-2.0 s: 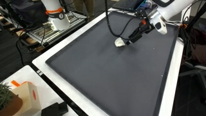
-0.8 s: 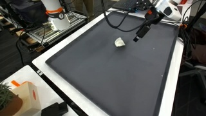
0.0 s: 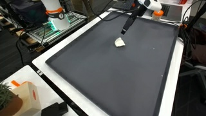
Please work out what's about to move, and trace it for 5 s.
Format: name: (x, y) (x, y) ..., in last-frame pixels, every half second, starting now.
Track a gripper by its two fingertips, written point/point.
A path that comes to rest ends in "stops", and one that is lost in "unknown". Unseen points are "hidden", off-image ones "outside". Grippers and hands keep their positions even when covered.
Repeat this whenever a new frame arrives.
gripper: (123, 34)/(126, 28) (114, 33)/(119, 27) (115, 35)/(121, 29) (112, 36)/(120, 30) (114, 34)/(121, 27) (118, 35)/(125, 27) (116, 32)/(121, 24) (113, 35)/(119, 27) (110, 39)/(116, 31) (111, 39)/(117, 31) (113, 38)/(118, 30)

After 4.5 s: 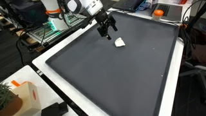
gripper: (111, 39)/(116, 31) (113, 38)/(118, 30) (113, 38)/(118, 29) (114, 37)/(118, 28) (111, 33)/(116, 26) (114, 29)/(120, 23) (119, 16)/(126, 9) (115, 23)/(122, 17) (117, 29)/(124, 25) (120, 34)/(127, 33) (120, 39)/(126, 39)

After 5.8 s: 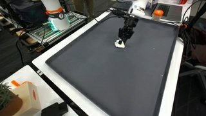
white dough lump: (120, 43) (120, 44) (119, 44) (119, 44) (119, 39) (119, 39) (119, 40) stops
gripper: (120, 44)/(123, 44) (121, 44)/(122, 44) (120, 45)/(121, 45) (119, 44)/(123, 44) (120, 39)/(129, 36) (120, 39)/(128, 35) (117, 43)/(126, 39) (119, 45)/(126, 42) (119, 33)/(128, 30) (112, 14)/(119, 13) (120, 13)/(126, 9)

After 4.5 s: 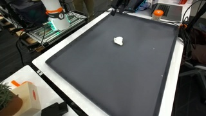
gripper: (113, 15)/(120, 13) (120, 12)/(125, 8) (124, 16)/(129, 11) (128, 30)/(133, 23) (129, 38)/(134, 31) (125, 38)/(131, 31) (122, 37)/(128, 31) (122, 37)/(127, 31) (130, 34)/(135, 27) (136, 36)/(142, 29) (131, 39)/(138, 32)

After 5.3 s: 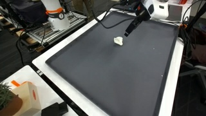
gripper: (126, 36)/(133, 29) (125, 38)/(132, 31) (120, 40)/(129, 33) (109, 31)/(118, 23) (109, 32)/(118, 23) (108, 35)/(115, 25) (109, 32)/(117, 21) (110, 32)/(117, 21) (113, 30)/(117, 20) (110, 33)/(113, 22) (106, 35)/(109, 25)

